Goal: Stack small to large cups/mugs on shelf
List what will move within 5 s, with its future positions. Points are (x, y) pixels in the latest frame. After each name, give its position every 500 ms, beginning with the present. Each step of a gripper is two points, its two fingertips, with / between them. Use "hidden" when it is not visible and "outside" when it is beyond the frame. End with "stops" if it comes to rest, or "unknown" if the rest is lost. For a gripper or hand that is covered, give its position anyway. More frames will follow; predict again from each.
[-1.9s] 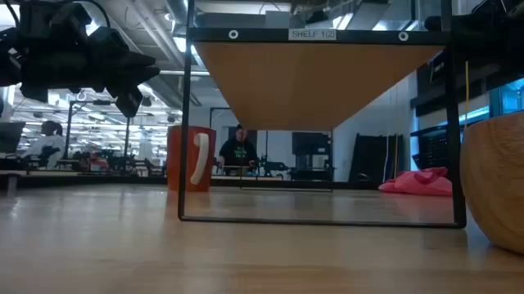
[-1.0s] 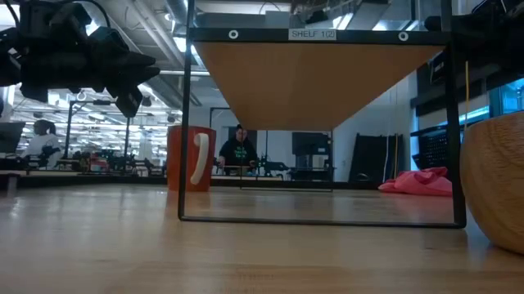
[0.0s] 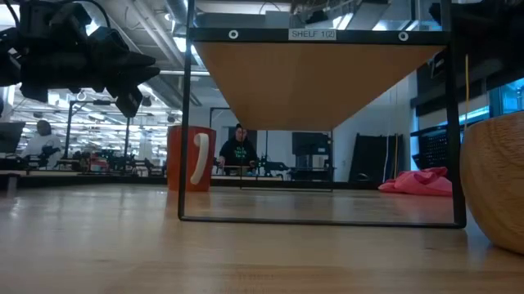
robot's left gripper: (158, 71)/(154, 63) (158, 71)/(154, 63) (158, 71)/(154, 63) (158, 71)/(154, 63) (158, 71)/(154, 64) (159, 71)/(155, 64) (171, 80)/(171, 72) (183, 59)/(183, 51) (178, 71)/(181, 68) (191, 99)/(199, 94) (176, 118)/(185, 116)
robot's right gripper: outside outside outside/(430, 1) (436, 0)/(435, 1) (422, 22)/(421, 23) (420, 45)/(420, 46) (418, 50)/(418, 51) (415, 52)/(415, 53) (413, 58)/(413, 58) stops

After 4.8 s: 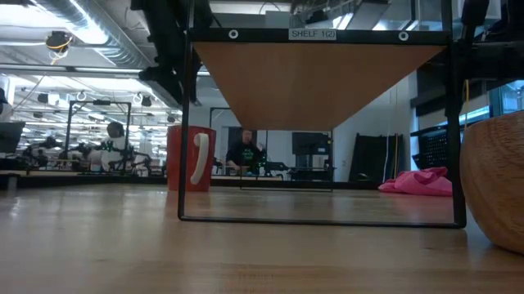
red mug with white handle: (191, 158) (191, 158) (191, 158) (191, 158) (191, 158) (190, 158) (190, 158) (189, 145) (199, 101) (231, 52) (258, 32)
robot's left gripper: (184, 108)/(193, 104) (184, 118)/(192, 116) (183, 130)/(191, 128) (185, 136)/(193, 135) (179, 141)/(187, 140) (177, 141)/(182, 141) (180, 141)/(181, 141) (171, 134)/(171, 133) (186, 84)/(187, 84) (210, 35)/(211, 34) (249, 47)/(250, 46)
robot's right gripper: (413, 58)/(413, 59) (412, 57)/(412, 58) (411, 65)/(410, 66) (411, 65)/(411, 66) (411, 65)/(411, 66) (411, 65)/(411, 66) (411, 65)/(411, 66) (411, 65)/(410, 66) (410, 69)/(410, 70) (409, 84)/(409, 85) (413, 55)/(413, 56)

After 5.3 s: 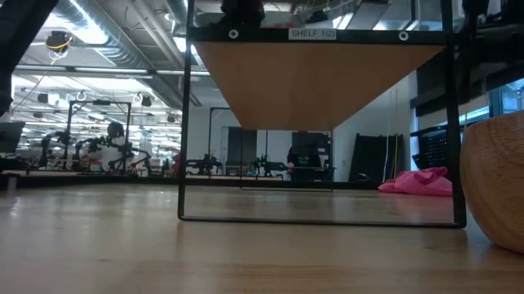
robot's left gripper: (257, 55)/(258, 54) (258, 66)/(258, 66) (261, 64)/(262, 63) (262, 63)/(263, 63) (264, 62)/(265, 62) (266, 62)/(267, 61) (269, 60)/(271, 59) (272, 59)/(275, 57) (273, 58)/(279, 54) (259, 63)/(265, 59) (245, 53)/(250, 50)
robot's right gripper: (416, 49)/(416, 50) (399, 33)/(399, 34) (348, 57)/(349, 58) (327, 78)/(327, 78) (318, 82)/(318, 82) (316, 80)/(316, 80) (316, 80)/(317, 80) (319, 85)/(319, 85) (321, 87)/(321, 88) (323, 91)/(323, 92) (323, 93)/(323, 93)

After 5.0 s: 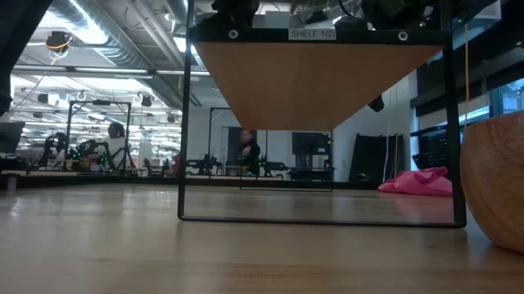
robot's left gripper: (245, 53)/(250, 50) (227, 61)/(231, 60) (239, 82)/(243, 81) (246, 81)/(250, 79) (246, 81)/(250, 79) (248, 79)/(252, 77) (250, 77)/(255, 75) (254, 76)/(258, 74) stops
robot's right gripper: (323, 93)/(323, 93) (328, 79)/(328, 79) (335, 54)/(335, 55) (326, 50)/(326, 50) (316, 50)/(316, 51) (317, 59)/(317, 60) (317, 64)/(317, 64) (318, 67)/(319, 67) (320, 71)/(320, 72) stops

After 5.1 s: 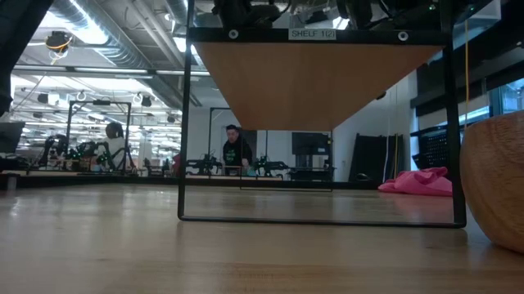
robot's left gripper: (251, 78)/(256, 76) (256, 55)/(260, 52) outside outside outside outside outside outside outside outside outside
robot's right gripper: (321, 73)/(321, 73) (328, 39)/(328, 40) outside outside outside outside outside outside outside outside outside

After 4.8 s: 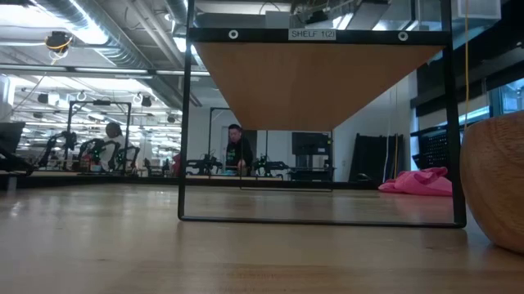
dark green cup: hidden hidden hidden hidden (85, 2) hidden hidden (285, 8) (283, 18) stops
robot's left gripper: outside outside outside outside outside outside outside (263, 15)/(263, 15) (269, 37)/(269, 37) stops
robot's right gripper: outside outside outside outside outside outside outside outside outside (340, 26)/(340, 26) (318, 26)/(319, 26)

